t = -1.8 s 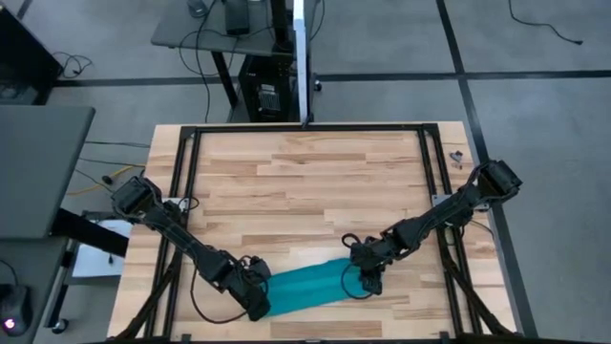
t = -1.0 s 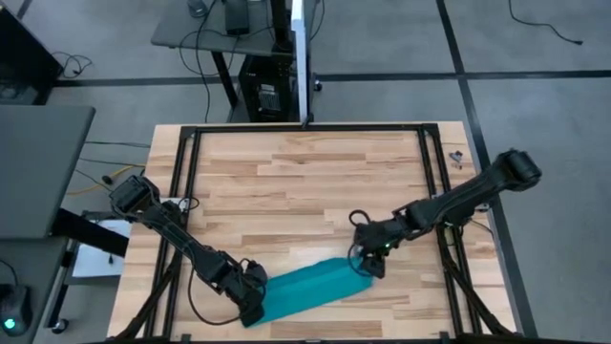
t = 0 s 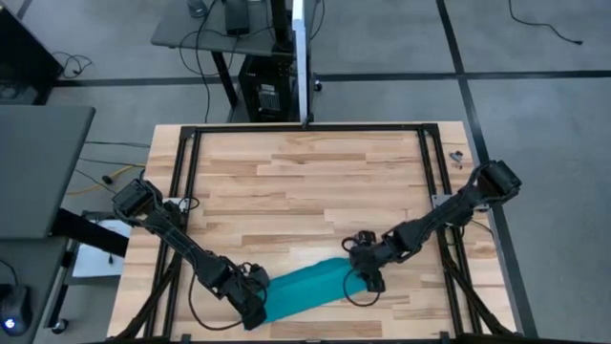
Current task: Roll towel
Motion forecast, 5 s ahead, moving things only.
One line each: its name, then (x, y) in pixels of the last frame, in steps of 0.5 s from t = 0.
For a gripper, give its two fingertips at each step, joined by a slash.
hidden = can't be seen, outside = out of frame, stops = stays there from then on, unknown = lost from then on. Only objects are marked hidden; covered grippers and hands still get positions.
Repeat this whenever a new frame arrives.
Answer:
teal towel: (305, 290) (305, 290) (300, 285) (298, 283) (296, 281) (293, 279) (290, 279) (289, 280) (294, 271) (302, 265) (304, 263)
robot's left gripper: (257, 301)/(260, 309) (257, 305)/(257, 305) (249, 293)/(250, 293) (246, 288)/(248, 292) (253, 291)/(256, 297) (235, 295)/(238, 300) (230, 284)/(233, 290) (232, 310)/(235, 315) (227, 280)/(231, 284) (236, 260)/(239, 265) (234, 266)/(237, 272)
robot's right gripper: (357, 277)/(355, 263) (356, 269)/(356, 268) (354, 261)/(354, 260) (352, 255)/(353, 249) (327, 260)/(325, 248) (329, 281)/(328, 271) (329, 276)/(329, 268) (334, 263)/(334, 255) (345, 263)/(346, 256) (346, 268)/(348, 261) (354, 264)/(356, 256)

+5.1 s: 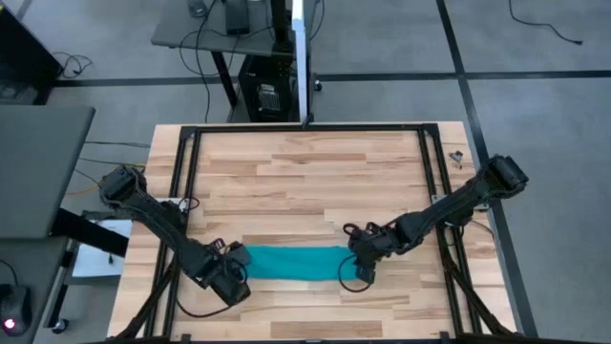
robot's left gripper: (237, 269)/(240, 275) (254, 237)/(254, 238) (237, 217)/(237, 217) (239, 213)/(240, 213) (244, 212)/(244, 212) (240, 216)/(240, 217) (234, 221)/(234, 222) (238, 215)/(237, 216) stops
robot's right gripper: (353, 263)/(355, 256) (346, 210)/(346, 209) (388, 195)/(387, 192) (387, 201)/(387, 199) (381, 203)/(381, 200) stops

